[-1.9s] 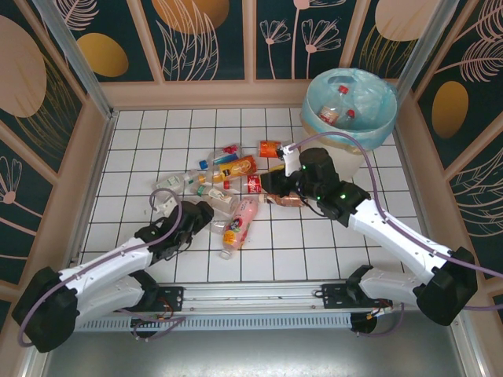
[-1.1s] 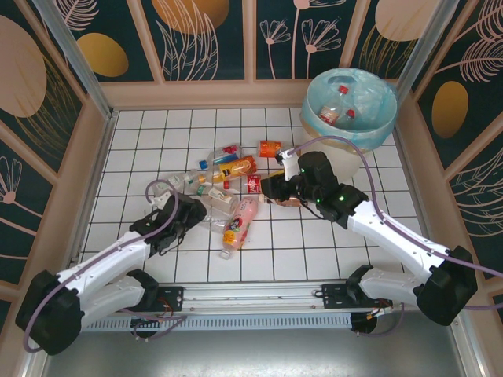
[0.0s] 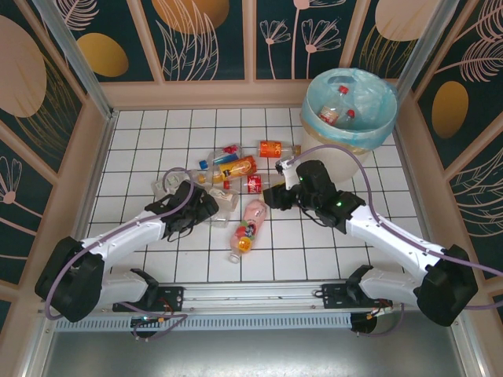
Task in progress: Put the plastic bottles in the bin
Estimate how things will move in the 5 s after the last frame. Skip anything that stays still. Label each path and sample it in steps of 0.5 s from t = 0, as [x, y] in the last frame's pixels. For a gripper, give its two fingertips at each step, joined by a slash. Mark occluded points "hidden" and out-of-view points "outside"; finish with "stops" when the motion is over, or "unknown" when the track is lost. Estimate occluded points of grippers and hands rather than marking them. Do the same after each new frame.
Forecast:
clear bottle with white cap: [198, 215] [191, 213] [186, 212] [187, 211] [189, 210] [181, 212] [176, 213] [173, 215] [159, 191] [155, 140] [231, 144]
robot's left gripper: [190, 219]/[211, 206] [172, 224]/[194, 209] [178, 211]/[200, 195] [177, 214]/[199, 197] [181, 220]/[200, 203] [168, 224]/[185, 208] [170, 225]/[190, 206] [176, 225]/[187, 214] [159, 214]/[170, 204] [160, 155]/[175, 152] [233, 159]/[244, 167]
robot's right gripper: [264, 192]/[273, 188] [264, 192]/[273, 187] [264, 192]/[273, 187] [266, 195]/[275, 190] [267, 195]/[277, 190] [267, 195]/[277, 190] [266, 196]/[275, 191] [265, 197]/[275, 192] [265, 198]/[275, 192] [260, 156]/[270, 150] [291, 131]/[304, 124]

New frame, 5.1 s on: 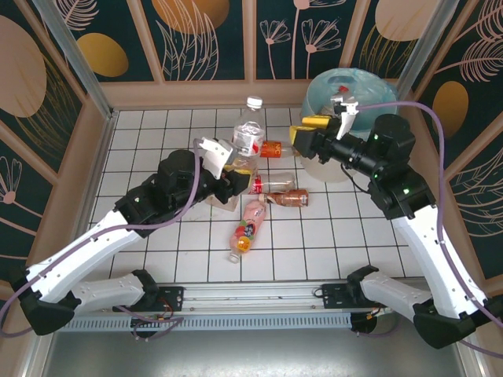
clear bottle with white cap: [247, 145] [255, 150] [263, 155] [280, 143] [315, 113] [358, 90] [366, 111] [367, 122] [361, 125] [351, 129] [350, 129]
robot's left gripper: [239, 162]/[249, 170] [246, 170]/[255, 180] [251, 172]/[260, 182] [247, 162]/[266, 185] [232, 151]/[257, 175] [233, 158]/[258, 179] [229, 158]/[256, 177] [217, 160]/[246, 174] [217, 161]/[246, 175] [214, 158]/[244, 171] [203, 173]/[234, 180]
robot's right gripper: [291, 129]/[303, 122] [269, 129]/[278, 120] [264, 130]/[273, 122] [276, 123]/[280, 120] [333, 84]/[342, 82] [386, 48]/[398, 49] [375, 76]/[385, 77] [373, 100]/[382, 101] [366, 101]/[378, 102] [367, 84]/[383, 86] [352, 95]/[367, 98]

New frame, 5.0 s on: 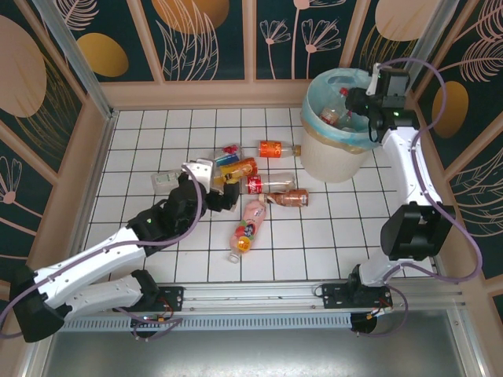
pink labelled bottle: [248, 229] [248, 229] [246, 229] [246, 226] [243, 209] [231, 181] [207, 171] [210, 178] [209, 176] [208, 174] [205, 171]
robot's left gripper: [203, 173]/[234, 179] [219, 202]/[244, 213] [238, 217]/[259, 224] [243, 221]/[256, 225] [247, 202]/[256, 205] [227, 174]/[237, 174] [202, 167]/[207, 160] [206, 178]/[205, 169] [207, 175]/[204, 167] [205, 173]/[201, 165] [201, 171]/[196, 163]
robot's right gripper: [352, 96]/[367, 99] [301, 137]/[317, 132] [334, 148]/[353, 144] [341, 152]/[361, 150] [342, 154]/[362, 152] [328, 161]/[345, 157] [324, 172]/[336, 165] [317, 169]/[326, 161] [268, 175]/[274, 166] [240, 181]/[249, 173] [229, 179]/[235, 175]

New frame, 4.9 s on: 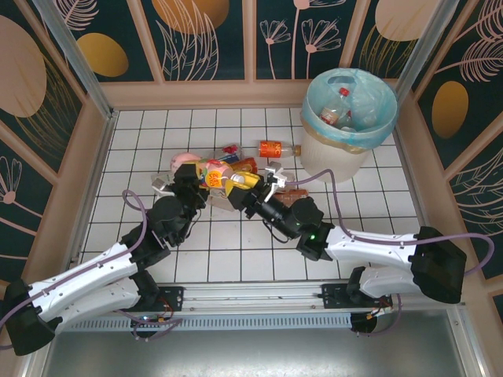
pink labelled bottle: [206, 171] [202, 170] [263, 97] [352, 86] [367, 84] [374, 97] [364, 114] [361, 115] [356, 119] [350, 114] [341, 113]
robot's left gripper: [202, 171]/[197, 163] [200, 174]/[188, 158] [168, 171]/[169, 151] [225, 135]/[254, 132] [232, 137]/[263, 140] [217, 140]/[248, 145] [214, 149]/[244, 153] [215, 153]/[244, 157] [222, 158]/[251, 162] [225, 159]/[254, 164] [227, 160]/[256, 165]
robot's right gripper: [228, 181]/[236, 175] [227, 177]/[233, 173] [283, 99]/[291, 97] [364, 77]/[374, 79] [383, 73]/[393, 76] [386, 83]/[396, 85] [373, 100]/[383, 102] [369, 104]/[378, 106] [358, 111]/[367, 113] [353, 107]/[361, 109] [343, 104]/[351, 105]

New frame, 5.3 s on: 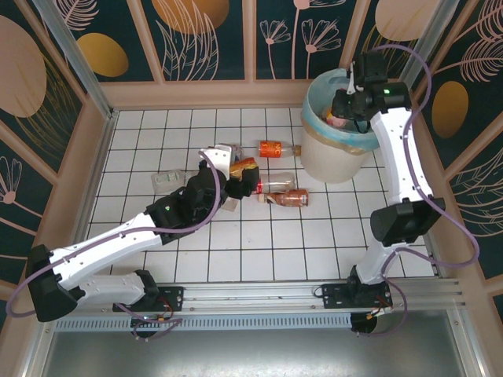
clear bottle with green cap: [218, 198] [218, 198] [218, 198] [218, 198] [218, 198] [218, 198] [218, 198] [218, 199] [219, 200] [222, 204] [229, 202]
robot's left gripper: [225, 159]/[253, 165] [223, 160]/[252, 165] [223, 160]/[252, 166] [222, 161]/[251, 166] [204, 173]/[233, 174] [181, 206]/[208, 200] [157, 219]/[179, 208] [145, 214]/[168, 203] [150, 212]/[174, 202] [156, 207]/[182, 199] [158, 206]/[183, 197]
robot's right gripper: [338, 109]/[346, 110] [330, 119]/[337, 120] [330, 122]/[338, 124] [336, 91]/[359, 95] [290, 135]/[311, 128] [235, 198]/[243, 183] [199, 188]/[210, 174] [182, 200]/[194, 187] [189, 204]/[200, 190] [191, 211]/[201, 195] [197, 208]/[203, 196]

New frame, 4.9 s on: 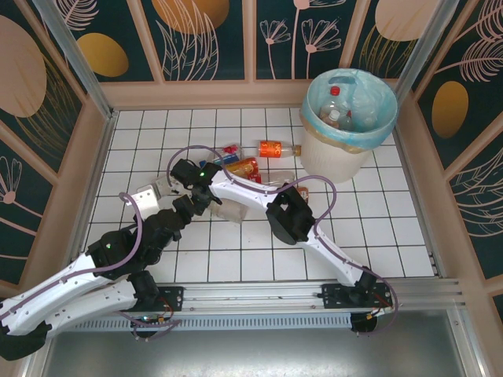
clear bottle with green cap: [224, 207] [248, 182] [289, 150] [356, 109] [364, 106] [357, 113] [351, 120] stops
robot's left gripper: [158, 206]/[183, 197] [158, 192]/[185, 184] [219, 142]/[248, 143] [316, 145]/[337, 151] [306, 149]/[328, 156] [298, 151]/[321, 157] [262, 156]/[289, 163] [221, 165]/[251, 170] [214, 176]/[244, 177] [206, 182]/[233, 179] [211, 192]/[236, 189]
robot's right gripper: [197, 208]/[203, 196] [203, 191]/[208, 183] [298, 97]/[310, 93] [379, 58]/[392, 58] [360, 84]/[380, 85] [361, 85]/[378, 86] [331, 112]/[346, 112] [281, 163]/[297, 153] [270, 187]/[285, 173] [275, 193]/[290, 179] [281, 200]/[294, 184]

